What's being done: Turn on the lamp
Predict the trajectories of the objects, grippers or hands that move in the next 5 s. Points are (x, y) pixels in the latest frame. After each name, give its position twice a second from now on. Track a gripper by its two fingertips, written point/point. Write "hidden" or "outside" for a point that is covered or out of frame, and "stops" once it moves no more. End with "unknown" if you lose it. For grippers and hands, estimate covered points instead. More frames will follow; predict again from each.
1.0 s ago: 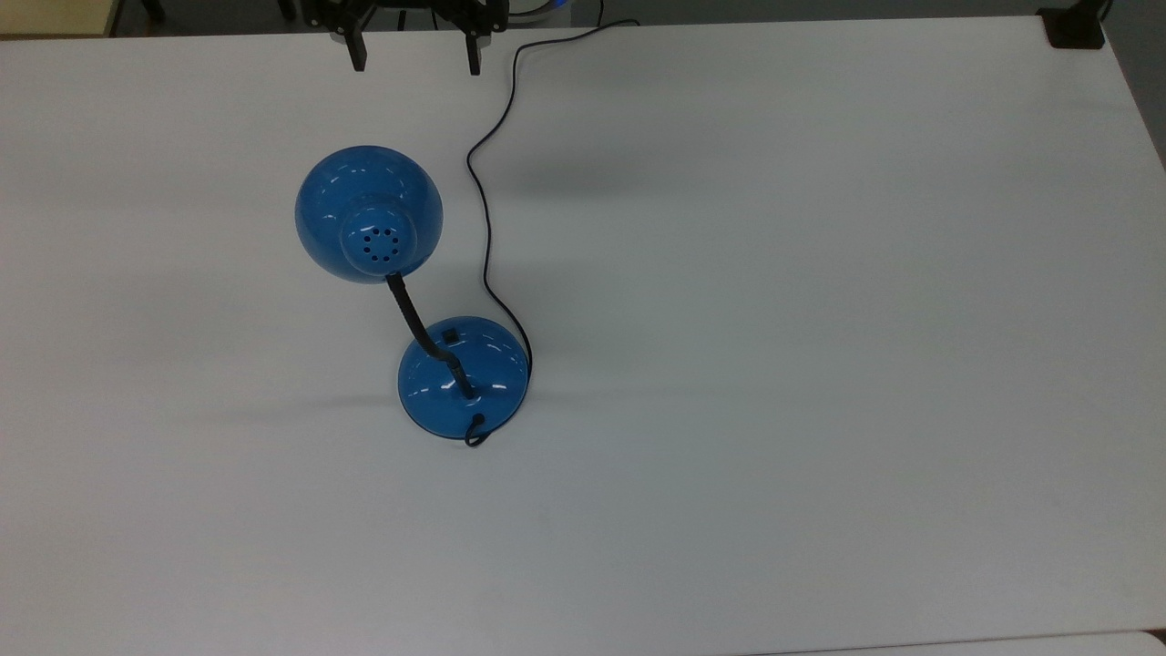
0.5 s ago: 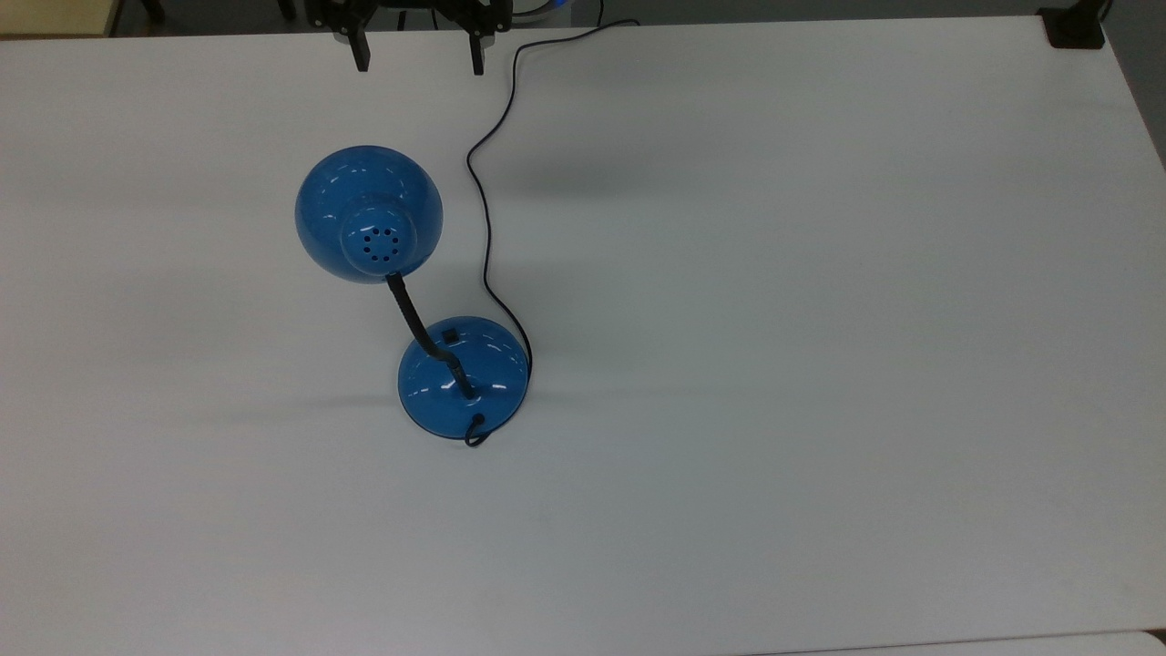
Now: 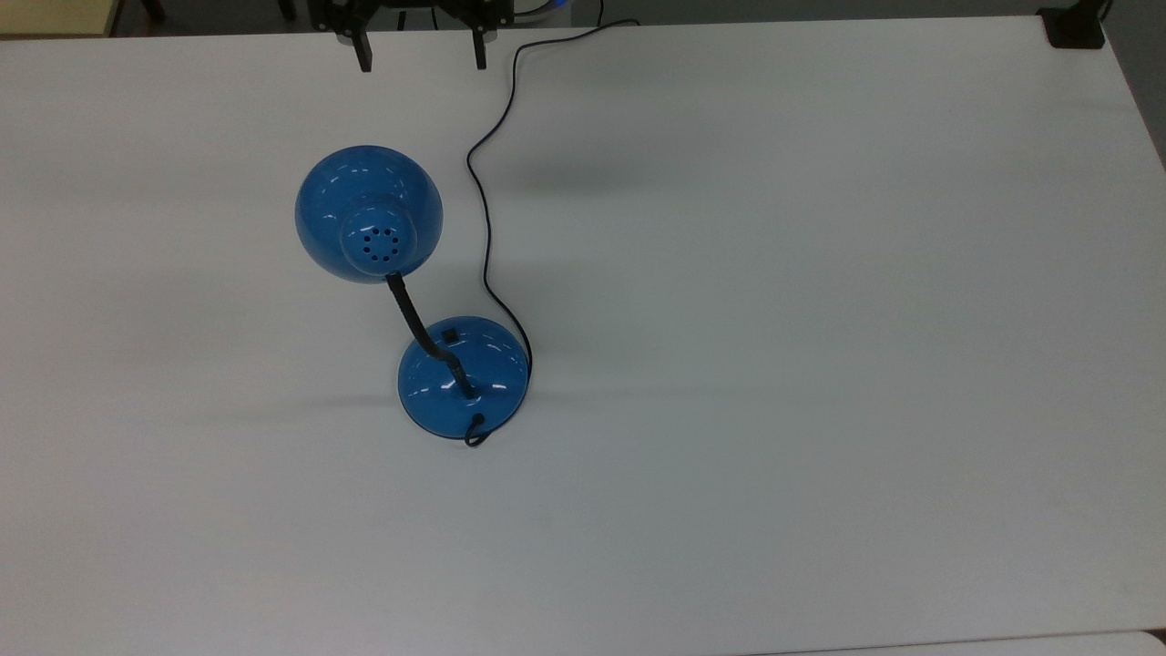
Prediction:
gripper: (370, 65)/(473, 63) (355, 92)/(442, 67) (375, 168)/(396, 163) (402, 252)/(402, 252) (421, 310)/(422, 310) (428, 322)/(429, 322) (432, 334)/(433, 335) (443, 341)/(443, 341) (445, 348)/(446, 348) (445, 336)/(458, 336) (413, 253)/(490, 252)

